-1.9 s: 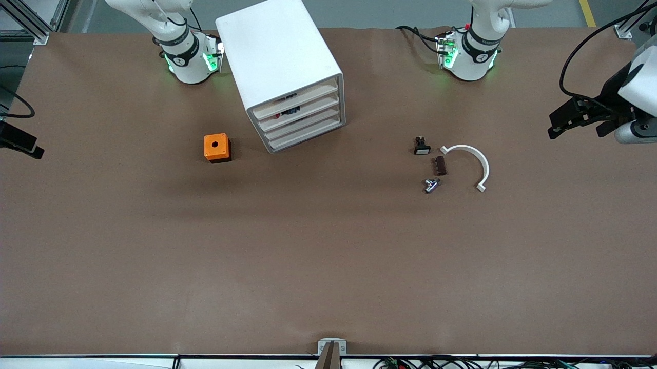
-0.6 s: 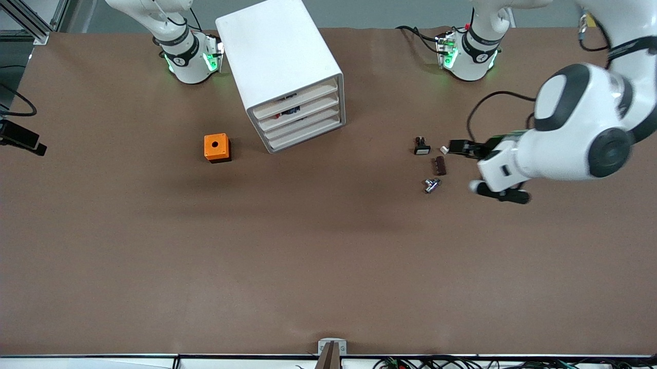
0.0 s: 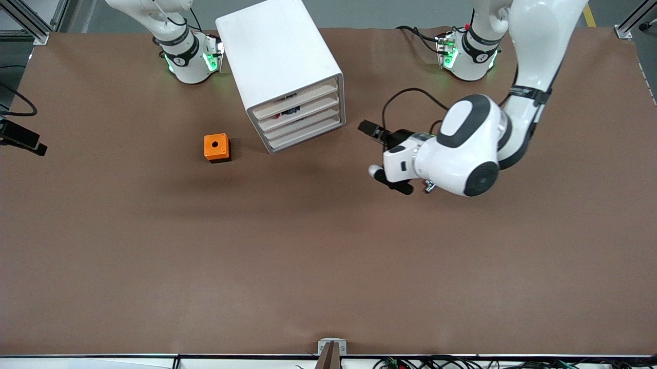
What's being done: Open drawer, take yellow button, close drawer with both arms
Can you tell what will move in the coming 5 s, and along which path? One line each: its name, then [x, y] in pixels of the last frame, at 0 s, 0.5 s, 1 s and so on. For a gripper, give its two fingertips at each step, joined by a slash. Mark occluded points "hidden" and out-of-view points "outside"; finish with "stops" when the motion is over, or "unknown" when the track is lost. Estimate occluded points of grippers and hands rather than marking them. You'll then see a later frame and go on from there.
white cabinet drawer: [281, 64] [281, 64] [281, 64] [281, 64] [281, 64] [281, 64] [281, 64] [282, 65] [286, 76] [292, 90] [296, 100]
yellow push button: hidden hidden hidden hidden hidden hidden hidden hidden [286, 103] [295, 114] [300, 123]
robot's left gripper: [359, 126]/[382, 140] [327, 121]/[343, 139] [307, 111]/[317, 129] [298, 103]/[305, 117] [302, 98]/[307, 110] [298, 93]/[302, 103] [299, 95]/[300, 99] [299, 97]/[300, 100] [302, 104]/[303, 107] [313, 119]/[314, 121] [319, 127]/[320, 130]
robot's right gripper: [1, 147]/[44, 152] [20, 148]/[61, 155] [63, 146]/[100, 159] [99, 135]/[130, 157] [101, 133]/[132, 156] [107, 129]/[135, 155] [135, 123]/[157, 153] [137, 123]/[159, 153] [162, 117]/[182, 148] [188, 116]/[206, 148] [229, 112]/[246, 144]

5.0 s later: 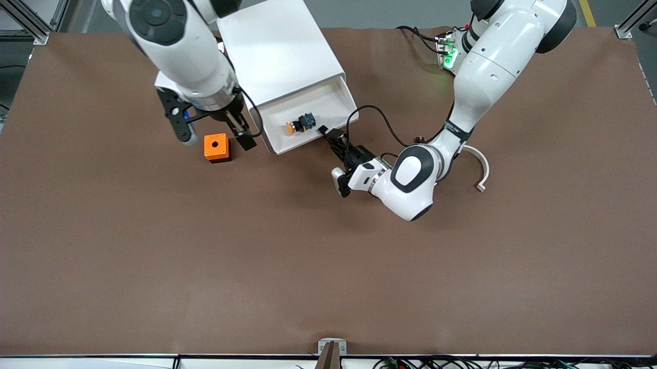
white cabinet drawer: [297, 100] [297, 101] [297, 101] [297, 101] [297, 101] [297, 101] [297, 101] [297, 101] [295, 96] [285, 73] [282, 64]
yellow push button: [301, 124] [301, 125] [301, 125] [301, 125] [301, 125] [301, 125] [291, 123] [237, 125] [129, 132] [67, 156] [39, 182]
robot's left gripper: [320, 128]/[320, 131] [325, 131]/[329, 139] [353, 151]/[364, 167] [373, 162]/[387, 179] [383, 173]/[404, 189] [376, 179]/[405, 181] [360, 183]/[389, 175] [330, 174]/[358, 161] [299, 151]/[326, 138] [275, 125]/[301, 113] [271, 123]/[297, 110]
robot's right gripper: [233, 111]/[250, 143] [265, 111]/[281, 141] [281, 121]/[295, 149] [288, 112]/[303, 139] [291, 113]/[305, 137] [295, 122]/[302, 133] [296, 119]/[303, 131] [239, 119]/[247, 132] [121, 127]/[135, 136] [59, 153]/[75, 157] [31, 179]/[48, 181]

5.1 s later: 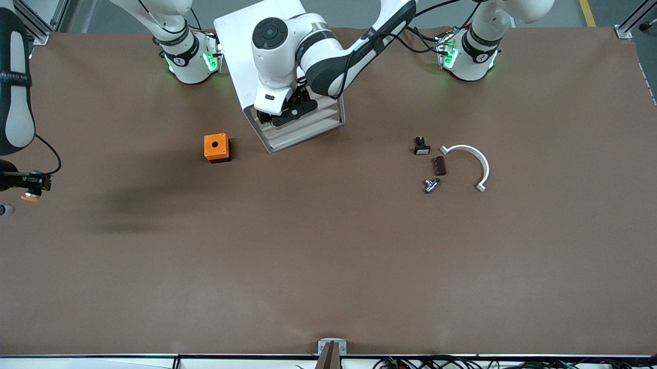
yellow push button: [34, 188] [54, 210] [76, 221] [85, 223] stops
robot's left gripper: [271, 123]/[297, 110] [271, 121]/[297, 108] [296, 161]/[325, 152] [372, 201]/[404, 198] [454, 198]/[492, 201] [539, 171]/[584, 177] [556, 130]/[604, 130] [551, 122]/[597, 120] [558, 122]/[602, 120] [555, 123]/[599, 121] [552, 124]/[596, 122]
robot's right gripper: [31, 186]/[47, 187] [50, 209]/[64, 208] [67, 222]/[81, 221] [76, 224]/[89, 222] [61, 227]/[91, 224] [50, 212]/[81, 210] [62, 187]/[96, 190] [57, 162]/[91, 167] [35, 138]/[72, 145] [11, 135]/[51, 142] [8, 136]/[49, 142]

